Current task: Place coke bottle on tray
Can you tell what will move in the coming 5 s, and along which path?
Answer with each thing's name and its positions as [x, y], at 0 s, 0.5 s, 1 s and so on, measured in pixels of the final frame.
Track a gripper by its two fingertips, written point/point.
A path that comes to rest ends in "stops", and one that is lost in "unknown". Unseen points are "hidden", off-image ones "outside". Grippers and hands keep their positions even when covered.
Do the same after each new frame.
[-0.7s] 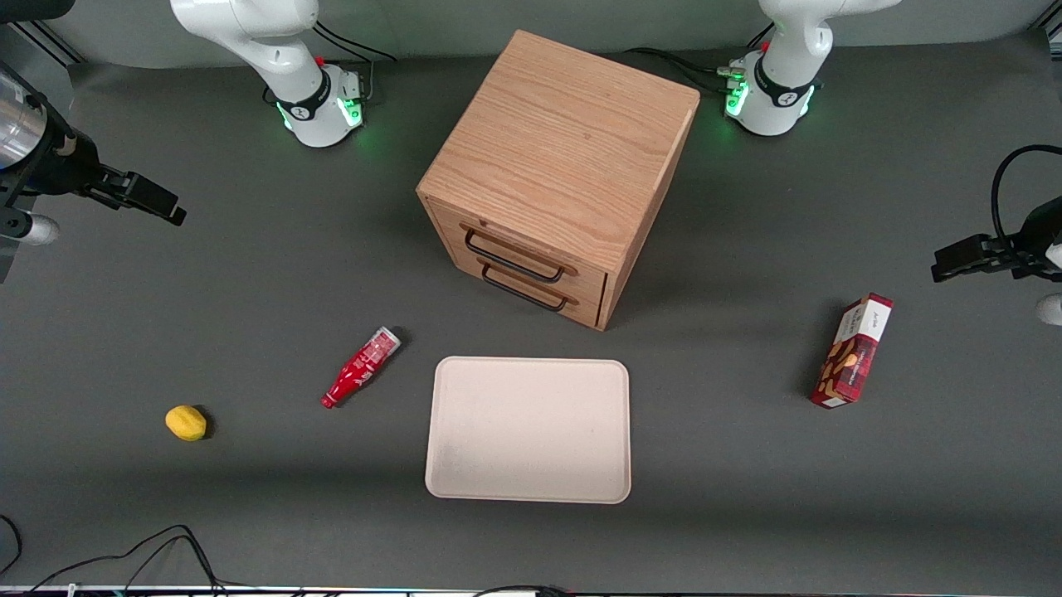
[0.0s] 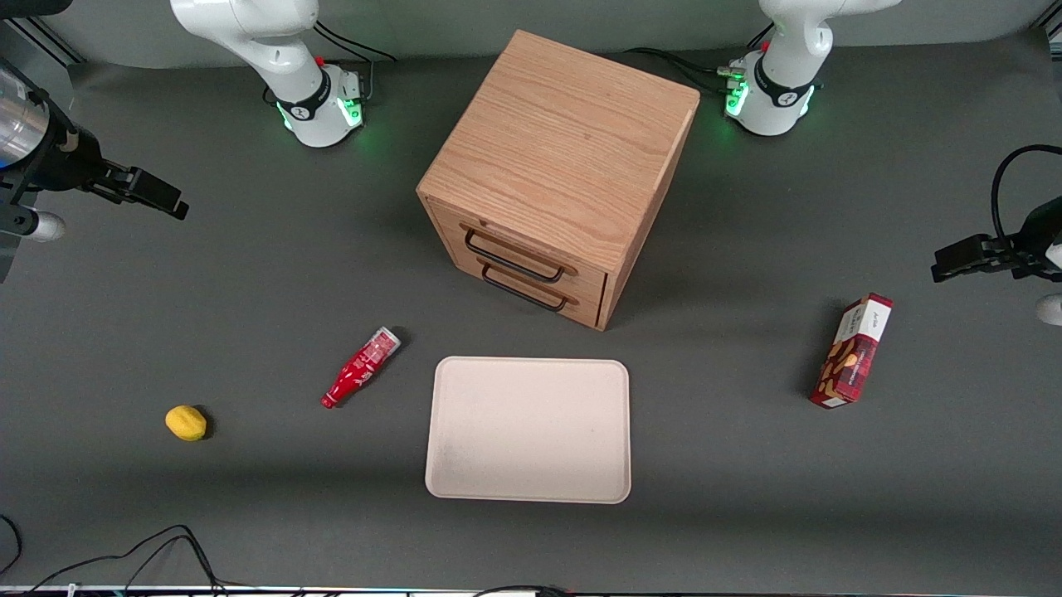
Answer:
red coke bottle: [362, 366] [362, 366] [362, 366] [362, 366] [362, 367] [363, 368] [353, 375] [335, 387] [368, 398] [448, 420] [454, 423]
gripper: [126, 200]/[184, 214] [193, 239]/[241, 267] [315, 335]/[345, 371] [358, 354]/[383, 385] [362, 349]/[388, 379] [369, 352]/[387, 372] [365, 362]/[381, 378] [309, 366]/[335, 378] [390, 386]/[418, 388] [443, 404]/[467, 404] [448, 409]/[471, 408]

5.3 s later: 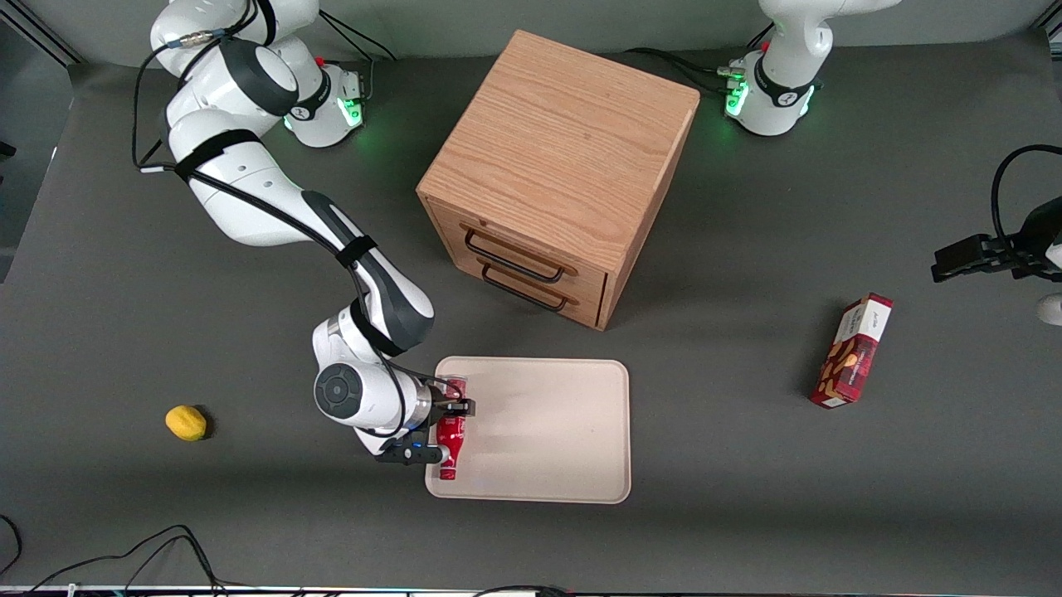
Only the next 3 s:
red coke bottle: [451, 426] [447, 429] [465, 427] [485, 427] [506, 428] [521, 428] [526, 429]
gripper: [446, 411]/[469, 411] [441, 414]/[464, 414] [429, 418]/[471, 419] [408, 420]/[454, 420] [230, 365]/[289, 376] [123, 248]/[181, 268] [130, 208]/[183, 225]

